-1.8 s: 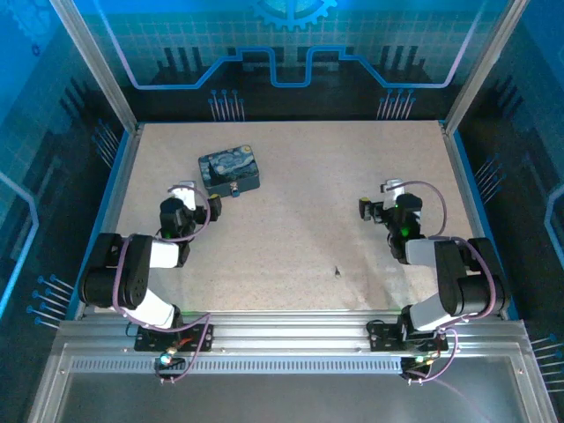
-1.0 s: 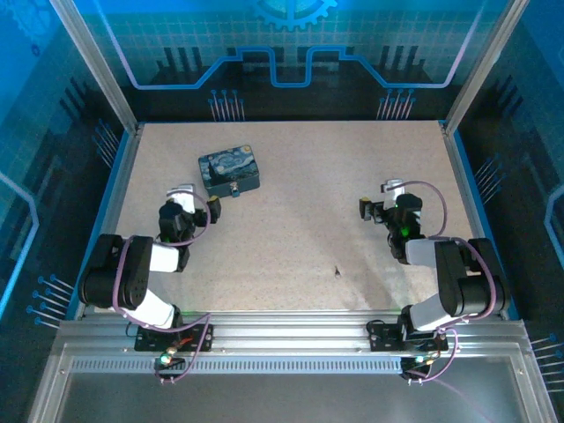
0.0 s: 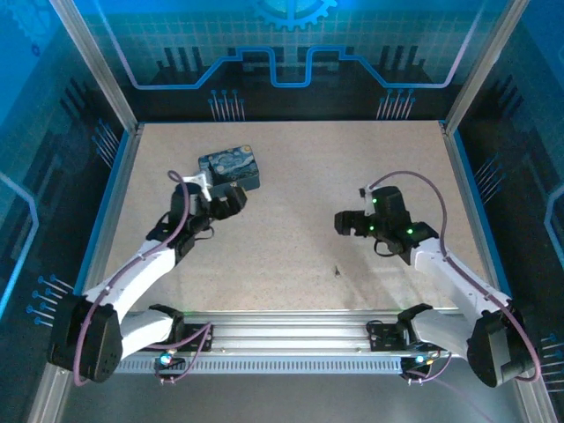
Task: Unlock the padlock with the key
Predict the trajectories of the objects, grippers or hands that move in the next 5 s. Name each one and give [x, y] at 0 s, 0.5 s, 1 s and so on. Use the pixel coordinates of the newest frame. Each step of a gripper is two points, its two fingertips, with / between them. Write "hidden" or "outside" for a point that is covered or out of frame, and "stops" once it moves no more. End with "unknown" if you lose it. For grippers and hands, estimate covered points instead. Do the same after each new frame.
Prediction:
small metal key: [337, 271] hidden hidden hidden hidden hidden hidden hidden [303, 216] [295, 214] [295, 215]
robot's left gripper: [217, 200]/[241, 192] [261, 212]/[285, 207] [266, 214]/[289, 209] [266, 214]/[289, 209] [266, 213]/[289, 208] [266, 213]/[289, 208] [261, 209]/[283, 202] [270, 217]/[284, 200] [291, 221]/[295, 197] [300, 226]/[298, 203] [297, 220]/[295, 209]
robot's right gripper: [340, 218]/[367, 217] [332, 264]/[354, 263] [333, 272]/[349, 272] [333, 276]/[343, 276] [335, 277]/[342, 277] [338, 276]/[340, 276] [335, 267]/[335, 267] [330, 253]/[330, 253] [309, 220]/[309, 220] [296, 212]/[296, 212] [298, 220]/[298, 220]

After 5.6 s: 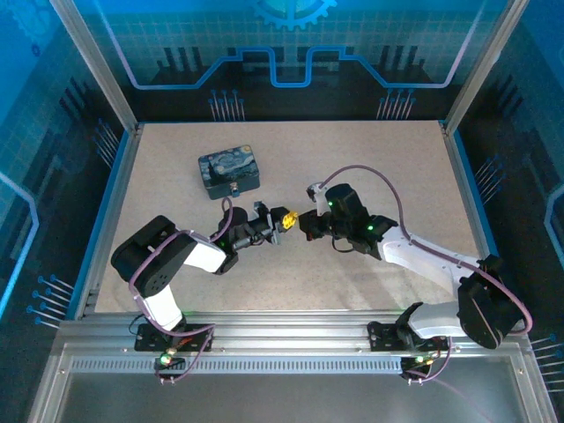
small metal key: [296, 218] [293, 204] [289, 191] [290, 192] [290, 192] [290, 191] [292, 191] [298, 194] [310, 205] [317, 214] [319, 216]
robot's left gripper: [296, 214]/[295, 213] [293, 206]/[293, 205] [291, 179]/[291, 179] [292, 180]/[293, 180] [292, 180]/[293, 180] [291, 178]/[292, 179] [292, 179]/[293, 179] [280, 176]/[289, 177] [246, 157]/[267, 155] [240, 157]/[268, 157] [246, 161]/[272, 164]
robot's right gripper: [299, 219]/[299, 219] [305, 219]/[310, 218] [310, 204]/[316, 198] [298, 197]/[302, 190] [289, 195]/[290, 191] [289, 193]/[289, 193] [292, 194]/[292, 194] [301, 195]/[301, 195] [314, 210]/[314, 210] [320, 218]/[320, 218] [320, 220]/[321, 219]

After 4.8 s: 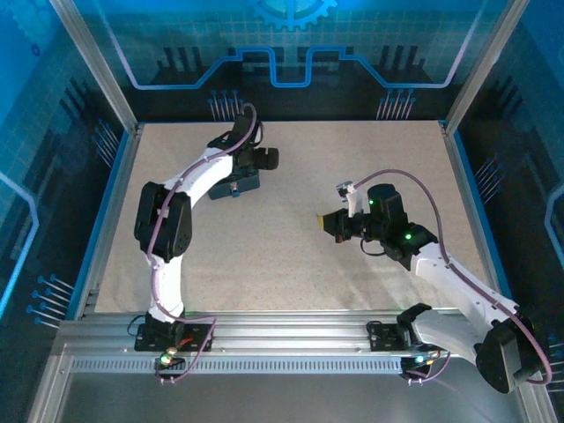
small metal key: [317, 216] [320, 215] [332, 210] [348, 207] [354, 212] [349, 214] [341, 214] [326, 209] [309, 197] [307, 192] [307, 193]
blue Starry Night tin box: [229, 171] [230, 172] [244, 174] [276, 184] [298, 190] [303, 191] stops
small blue padlock: [234, 191] [235, 191] [243, 195] hidden [292, 211] [293, 211] [294, 211] [295, 211] hidden hidden hidden
robot's left gripper: [245, 158]/[271, 160] [247, 164]/[272, 166] [260, 171]/[285, 177] [293, 189]/[317, 198] [314, 198]/[339, 207] [322, 194]/[346, 203] [294, 175]/[320, 181] [269, 202]/[292, 206] [277, 208]/[297, 210] [280, 212]/[298, 214] [286, 209]/[305, 214]
robot's right gripper: [320, 219]/[321, 219] [321, 220]/[322, 219] [335, 213]/[335, 212] [351, 212]/[351, 212] [357, 216]/[357, 216] [357, 217]/[357, 217] [352, 216]/[353, 216] [326, 217]/[327, 217] [310, 198]/[310, 199] stops

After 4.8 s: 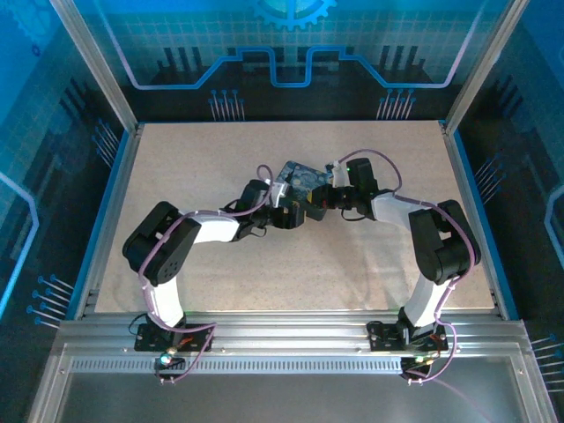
small metal key: [307, 193] [307, 193] [307, 193] [307, 193] [307, 193] [309, 194] [315, 200] [318, 220] [316, 231] [312, 231] [308, 229]
blue Starry Night tin box: [307, 190] [308, 190] [308, 189] [308, 189] [308, 189] [309, 189] [308, 192] [304, 196] [302, 199] stops
robot's left gripper: [285, 211]/[303, 215] [288, 209]/[306, 213] [292, 208]/[306, 212] [295, 209]/[304, 211] [296, 210]/[304, 212] [297, 210]/[303, 211] [300, 212]/[305, 212] [300, 216]/[305, 214] [300, 221]/[304, 219] stops
robot's right gripper: [310, 198]/[310, 198] [309, 198]/[310, 198] [310, 197]/[310, 197] [310, 197]/[310, 197] [310, 197]/[310, 197] [310, 197]/[310, 197] [319, 195]/[319, 195] [322, 227]/[322, 227] [315, 234]/[316, 233] [313, 236]/[314, 235] [309, 234]/[309, 233]

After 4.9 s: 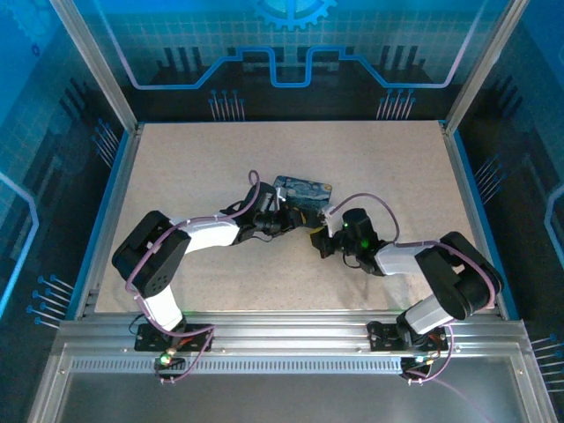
robot's left gripper: [299, 224]/[303, 222] [299, 224]/[303, 222] [299, 225]/[303, 223] [299, 225]/[303, 223] [299, 223]/[303, 221] [299, 221]/[303, 219] [297, 224]/[303, 222] [292, 230]/[304, 224] [284, 230]/[295, 223] [287, 230]/[297, 222] [290, 233]/[299, 225]
robot's right gripper: [310, 234]/[310, 234] [310, 232]/[310, 232] [309, 232]/[310, 232] [309, 232]/[310, 232] [307, 226]/[307, 226] [306, 223]/[306, 223] [305, 227]/[306, 226] [307, 229]/[307, 229] [305, 231]/[306, 231] [305, 234]/[305, 234] [302, 235]/[302, 235]

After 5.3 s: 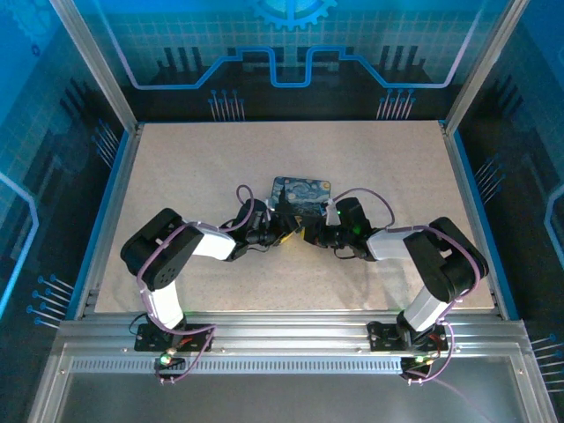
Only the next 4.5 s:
robot's right gripper: [302, 235]/[302, 235] [300, 233]/[300, 233] [299, 232]/[302, 234] [306, 231]/[314, 233] [318, 223]/[335, 216] [313, 243]/[327, 220] [305, 251]/[311, 228] [301, 241]/[304, 228] [301, 237]/[303, 228] [302, 233]/[303, 230]

